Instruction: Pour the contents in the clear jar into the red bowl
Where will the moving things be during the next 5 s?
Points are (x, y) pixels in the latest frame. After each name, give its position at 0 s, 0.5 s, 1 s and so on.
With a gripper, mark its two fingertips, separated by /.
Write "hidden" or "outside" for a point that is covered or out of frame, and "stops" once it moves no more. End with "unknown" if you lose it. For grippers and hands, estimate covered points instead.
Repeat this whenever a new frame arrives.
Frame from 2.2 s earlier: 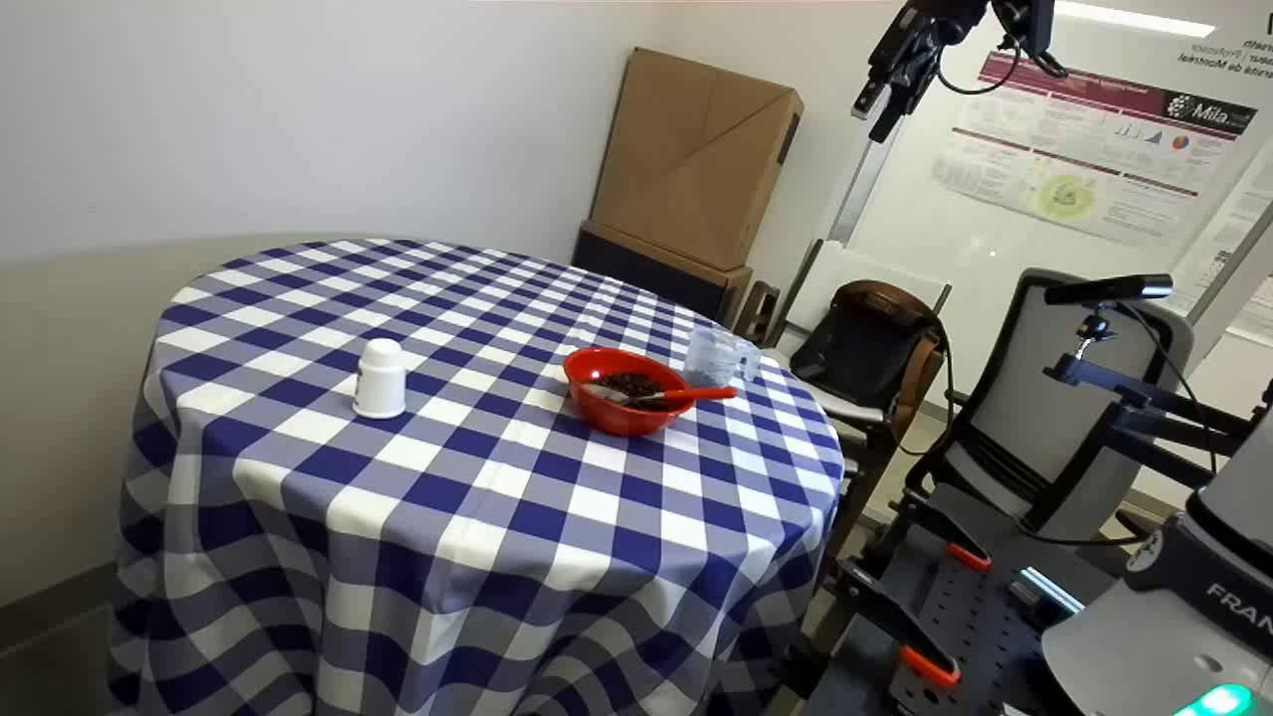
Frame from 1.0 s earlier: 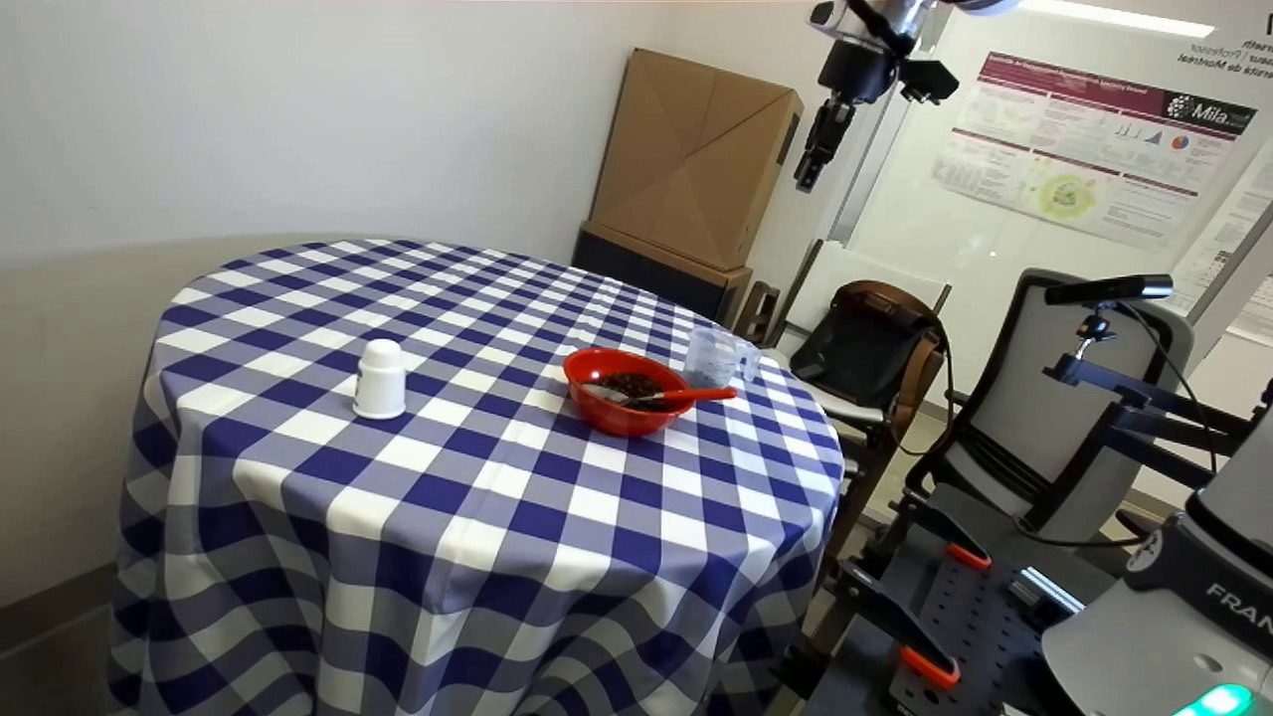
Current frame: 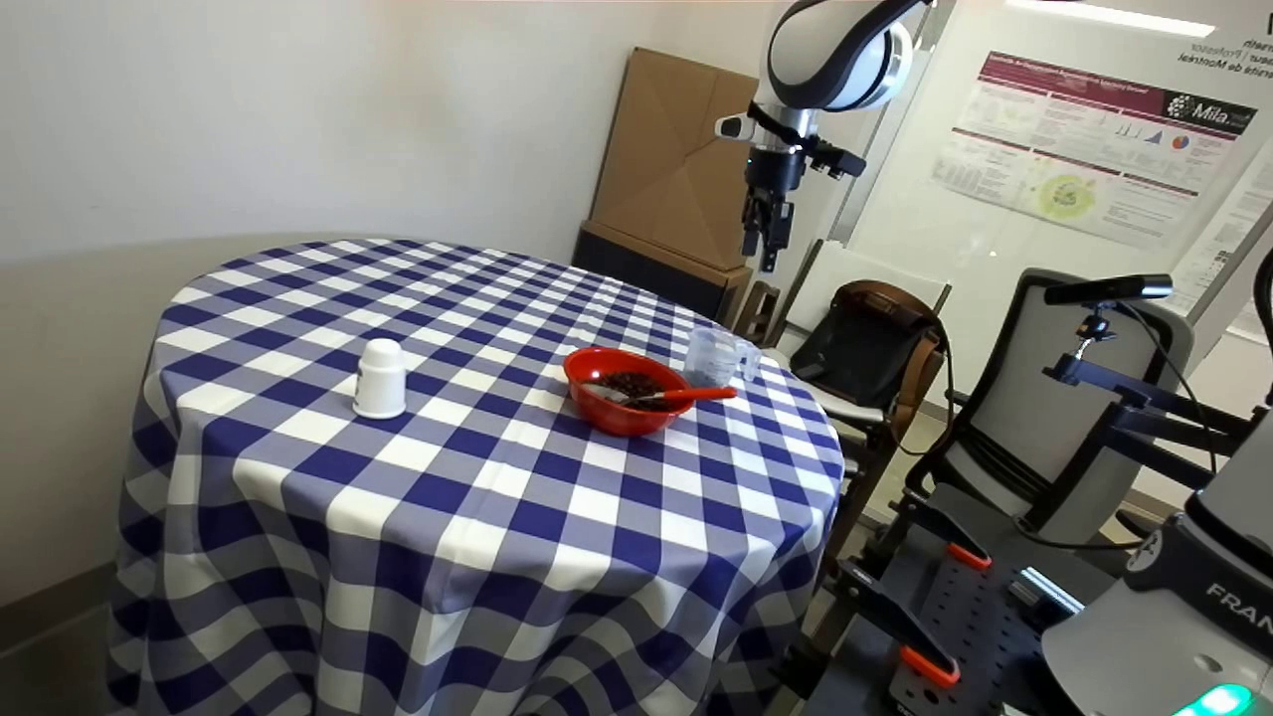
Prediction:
gripper: (748, 253)/(764, 272) (758, 275)/(778, 295) (764, 294)/(788, 314) (757, 311)/(782, 334) (743, 321)/(768, 346) (743, 329)/(764, 351) (749, 342)/(756, 349) (749, 341)/(757, 349) (743, 330)/(764, 351) (740, 333)/(762, 356) (744, 343)/(752, 353)

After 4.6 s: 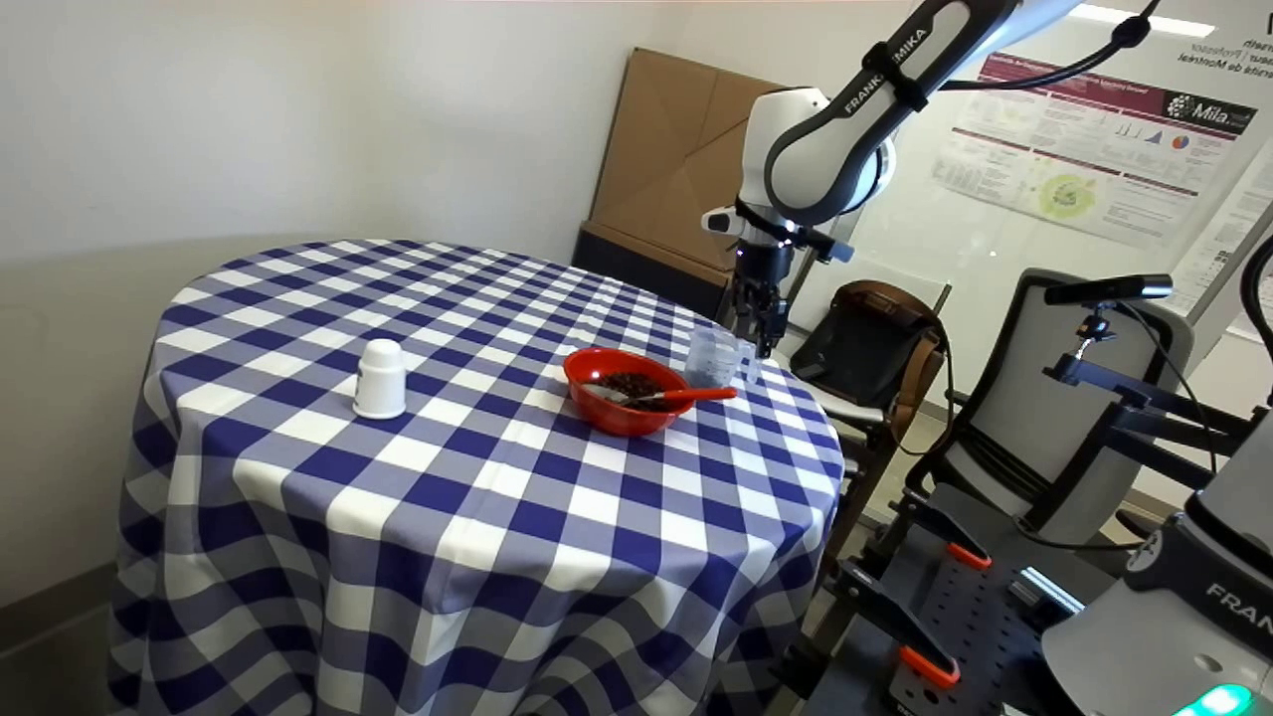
clear plastic measuring jar: (718, 360) (714, 359) (706, 348) (693, 312) (677, 282) (660, 264) (651, 262) (647, 254) (642, 236) (630, 224) (634, 227)
gripper: (740, 335)/(760, 356) (744, 343)/(751, 351) (738, 330)/(744, 338) (723, 291)/(732, 300) (702, 255)/(713, 266) (681, 225)/(693, 239) (670, 225)/(682, 241) (663, 214)/(676, 228) (665, 188)/(677, 203) (643, 165)/(656, 180) (655, 176)/(668, 189)

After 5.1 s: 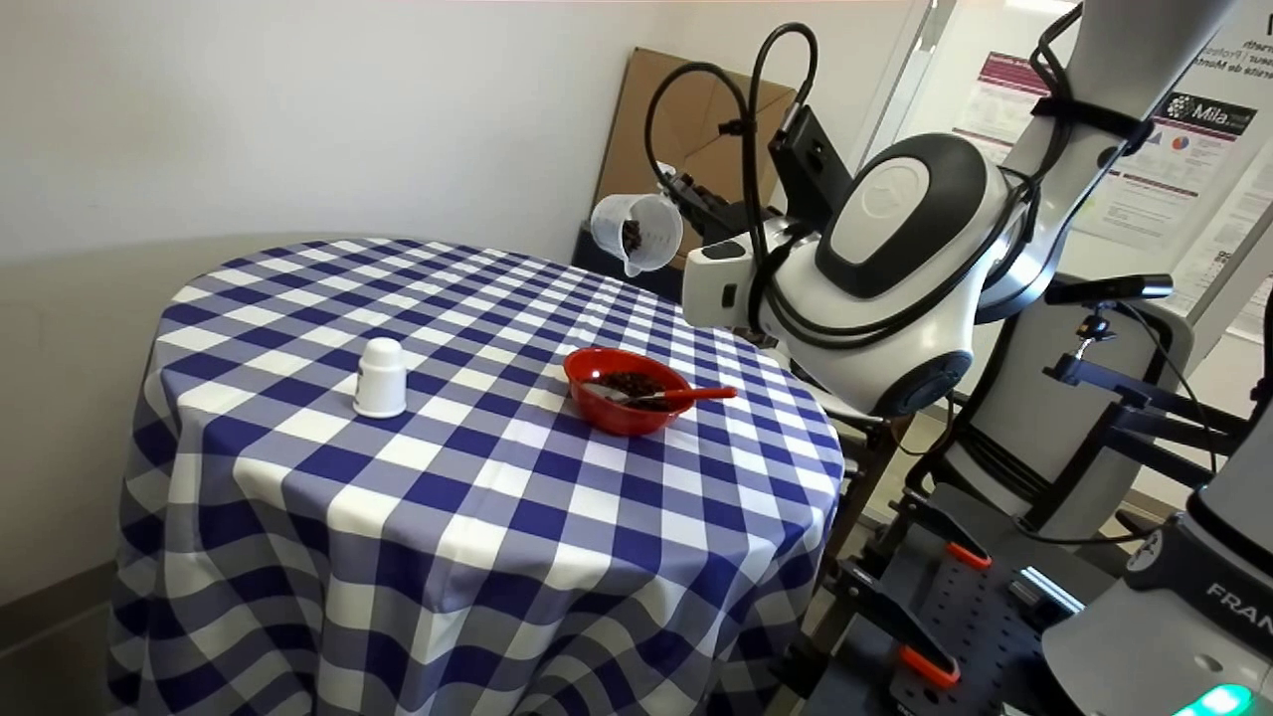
clear plastic measuring jar: (636, 229) (650, 231) (668, 233) (684, 237) (678, 238) (664, 236) (656, 231) (648, 226) (648, 219) (646, 210) (646, 195)
gripper: (658, 178)/(671, 191) (670, 183)/(683, 195) (691, 190)/(702, 201) (708, 201)/(718, 212) (704, 203)/(713, 213) (691, 201)/(699, 212) (682, 199)/(690, 211) (681, 194)/(688, 205) (683, 190)/(689, 201) (684, 181)/(689, 192) (684, 165)/(688, 177)

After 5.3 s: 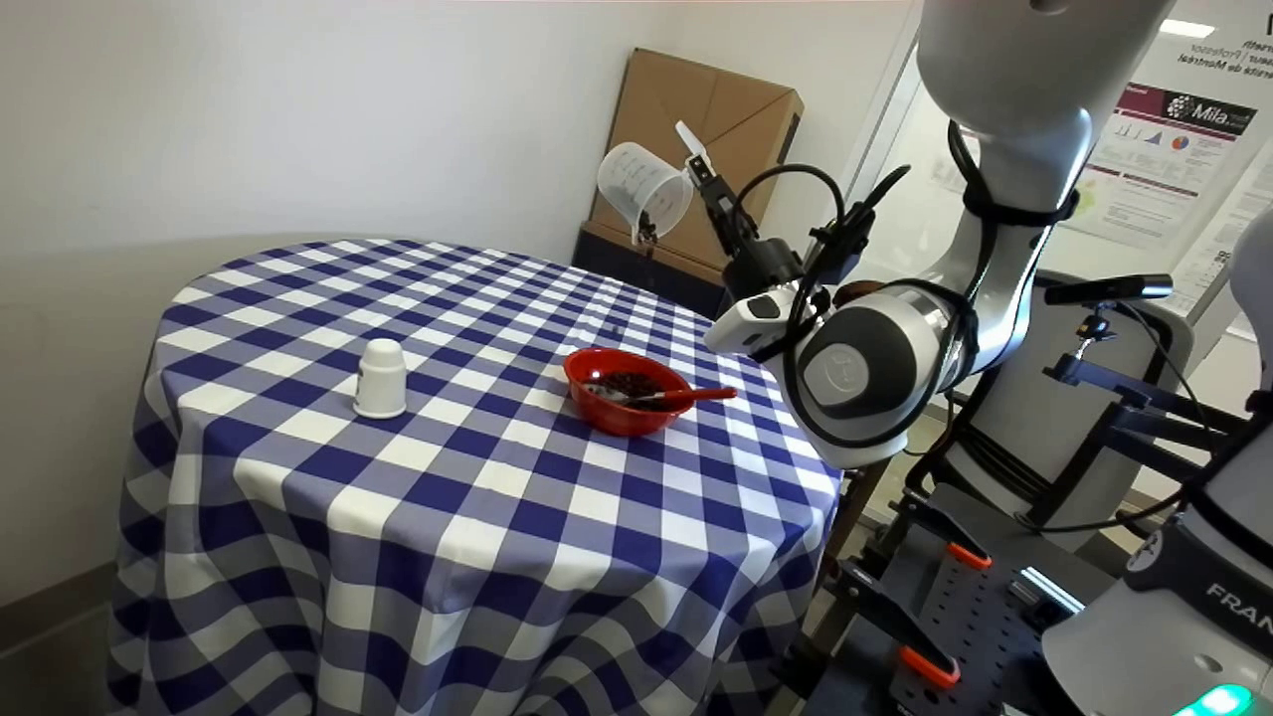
clear plastic measuring jar: (646, 187) (651, 180) (652, 178) (651, 176) (649, 172) (646, 164) (643, 157) (644, 177) (645, 227) (652, 240) (659, 251)
gripper: (686, 159)/(690, 171) (693, 153)/(697, 164) (695, 153)/(698, 164) (693, 151)/(697, 161) (691, 147)/(694, 158) (690, 140)/(693, 151) (688, 131)/(691, 142) (685, 153)/(689, 164) (675, 199)/(681, 211) (680, 207)/(686, 222) (694, 223)/(700, 240)

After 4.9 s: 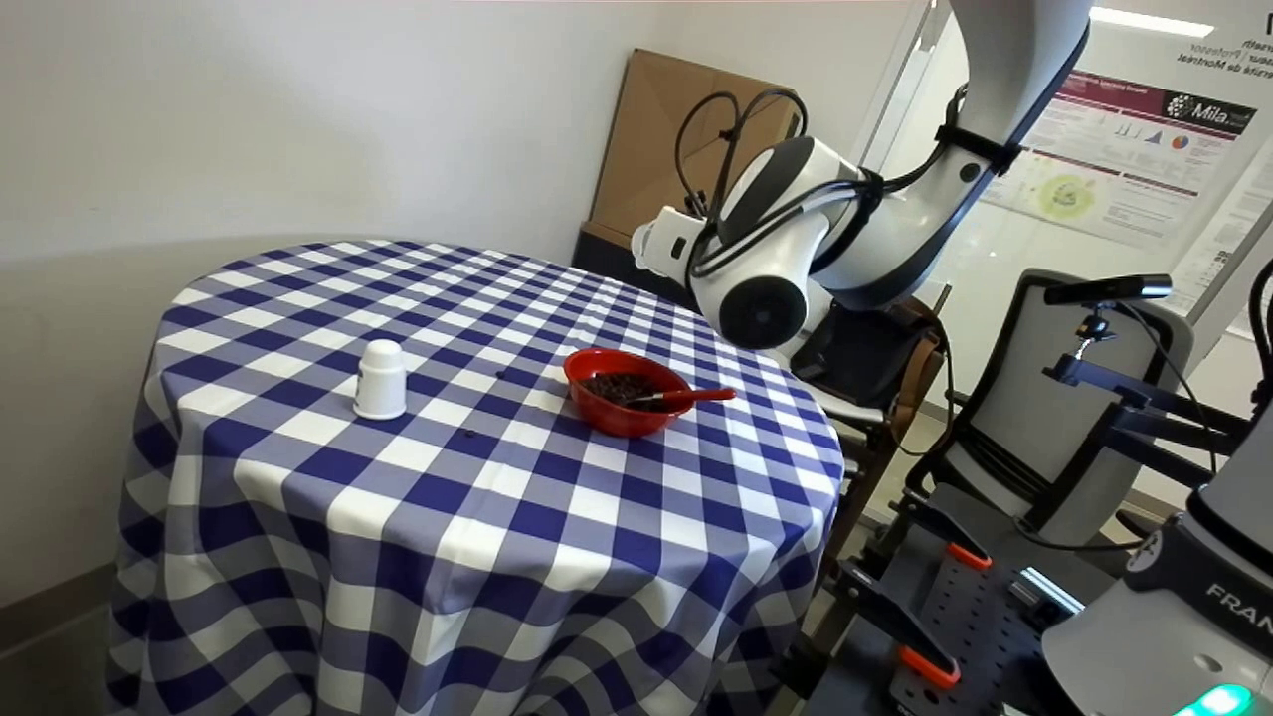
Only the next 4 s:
clear plastic measuring jar: (656, 247) (664, 254) (671, 247) (679, 256) (691, 285) (697, 321) (700, 343) stops
gripper: (692, 216)/(698, 232) (693, 232)/(698, 248) (703, 220)/(707, 235) (719, 240)/(719, 250) (731, 277)/(728, 283) (740, 315)/(737, 320) (738, 337)/(735, 342) (731, 331)/(724, 342) (721, 275)/(704, 287)

